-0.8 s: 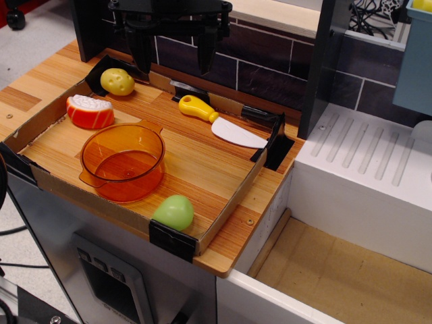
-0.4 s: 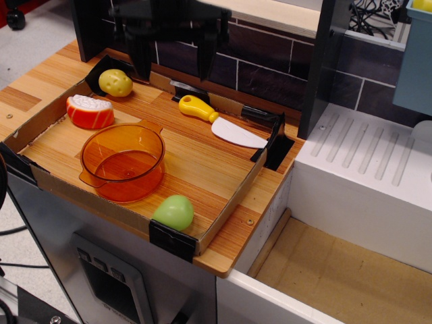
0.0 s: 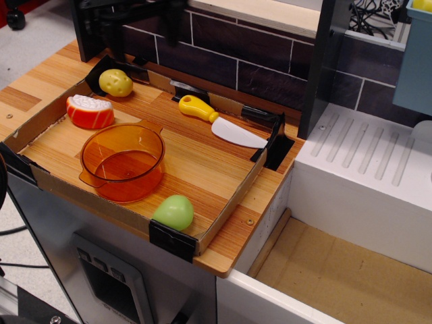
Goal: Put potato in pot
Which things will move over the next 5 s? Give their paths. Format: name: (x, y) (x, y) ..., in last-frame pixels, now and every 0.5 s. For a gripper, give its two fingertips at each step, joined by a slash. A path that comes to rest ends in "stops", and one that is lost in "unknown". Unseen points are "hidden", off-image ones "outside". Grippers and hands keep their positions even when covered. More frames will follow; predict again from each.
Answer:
yellow toy potato: (116, 82) (116, 82) (117, 82) (117, 82) (113, 85) (114, 86) (120, 77) (120, 68) (112, 66) (107, 96) (123, 134)
black robot gripper: (118, 59)/(173, 46) (102, 60)/(146, 43) (93, 63)/(130, 45) (89, 78)/(125, 57) (92, 90)/(126, 71) (99, 96)/(128, 79) (107, 89)/(132, 74) (104, 83)/(133, 65) (95, 83)/(130, 62) (86, 110)/(127, 89) (86, 133)/(135, 110)

